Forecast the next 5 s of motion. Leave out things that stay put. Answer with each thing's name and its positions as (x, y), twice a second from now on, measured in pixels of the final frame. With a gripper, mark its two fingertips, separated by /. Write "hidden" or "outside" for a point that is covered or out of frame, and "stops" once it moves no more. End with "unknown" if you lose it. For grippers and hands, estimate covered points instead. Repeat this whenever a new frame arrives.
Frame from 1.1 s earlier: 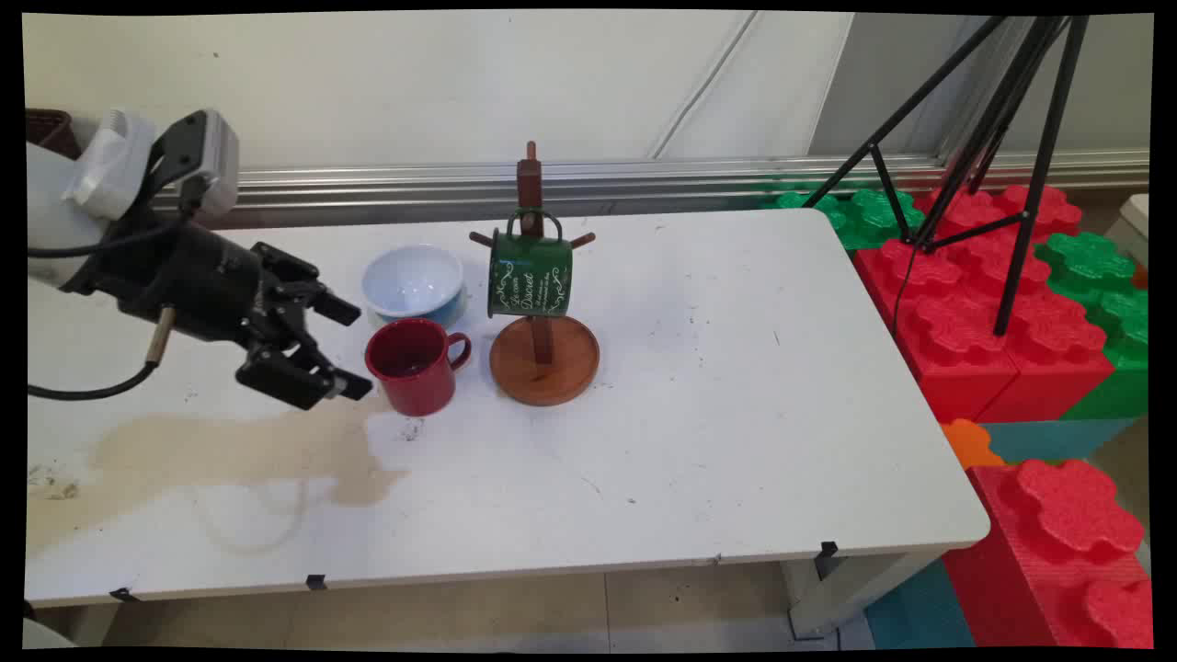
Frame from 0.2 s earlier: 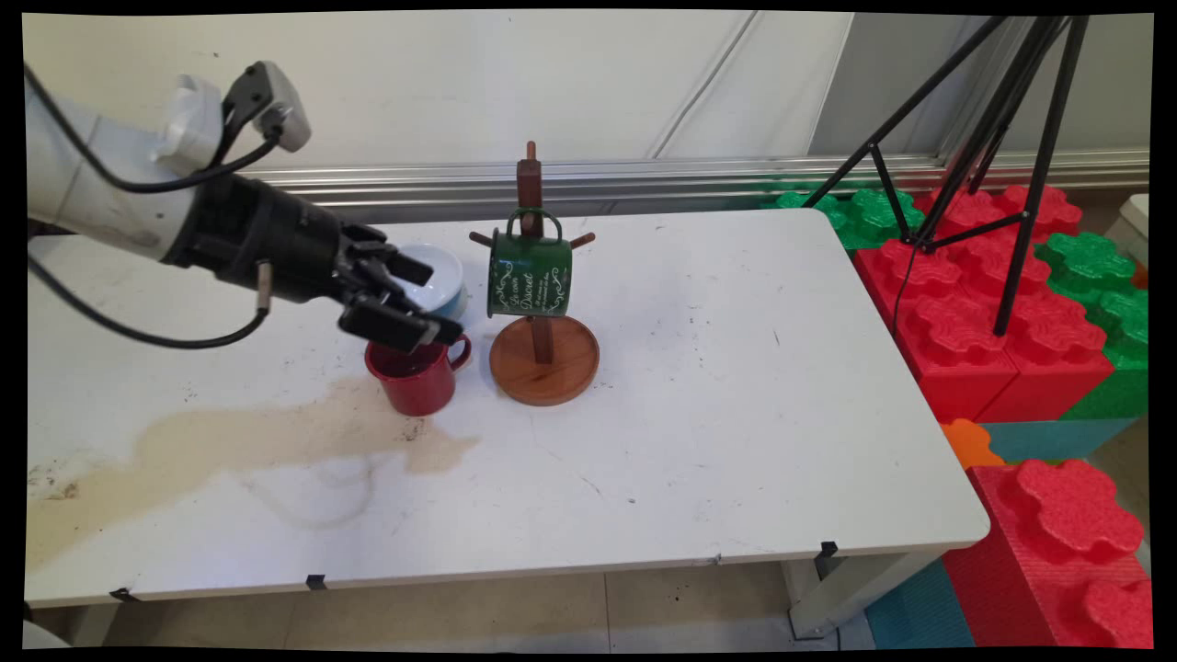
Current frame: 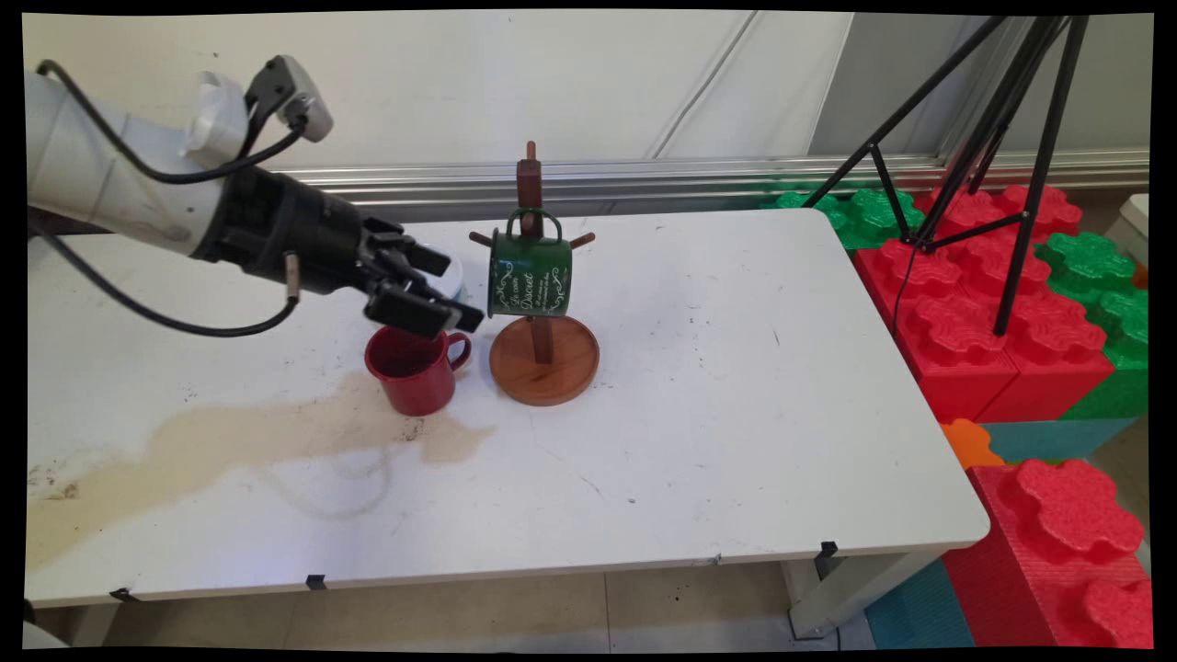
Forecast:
green mug with white writing: (532, 270) (532, 270) (532, 270) (525, 267) (518, 266) (518, 263) (523, 258) (523, 267) (525, 290) (464, 326) (380, 367)
black robot gripper: (447, 265)/(480, 320) (481, 267)/(516, 314) (509, 275)/(540, 314) (515, 285)/(531, 307) (512, 291)/(518, 302) (510, 287)/(517, 297) (512, 280)/(519, 290) (508, 290)/(516, 302) (505, 317)/(512, 329) (441, 354)/(448, 366) (356, 394)/(362, 407)

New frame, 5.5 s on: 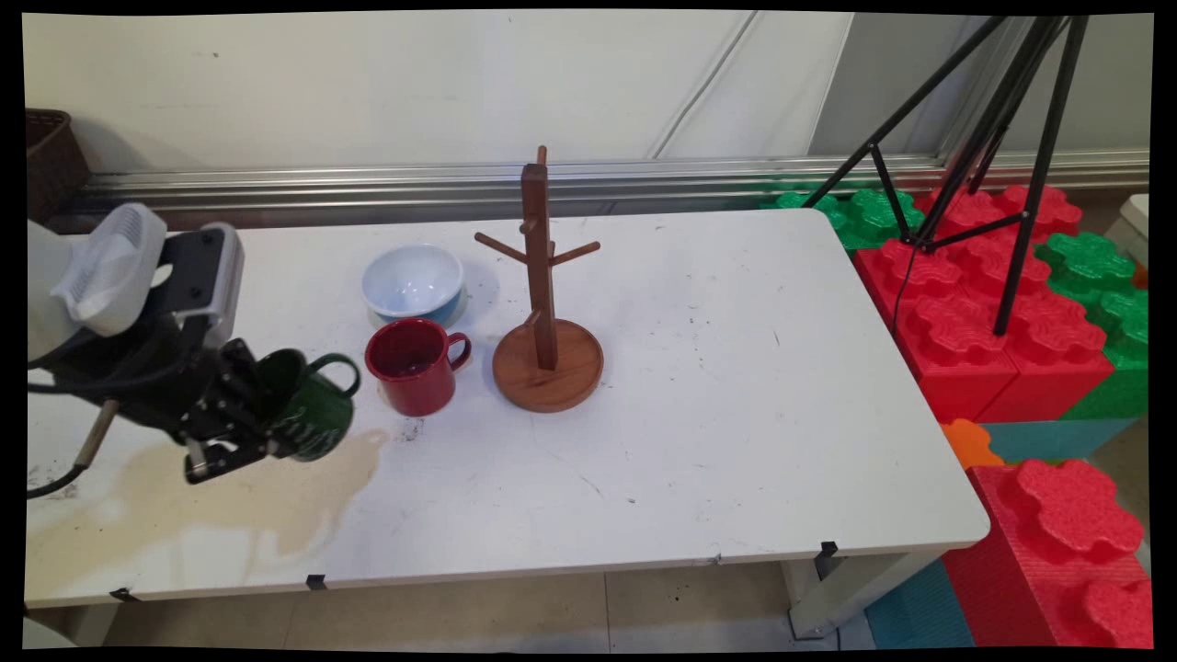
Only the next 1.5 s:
green mug with white writing: (302, 405) (279, 423) (280, 437) (315, 442)
black robot gripper: (276, 432)/(281, 445) (255, 448)/(260, 460) (260, 461)/(266, 472) (295, 468)/(299, 477)

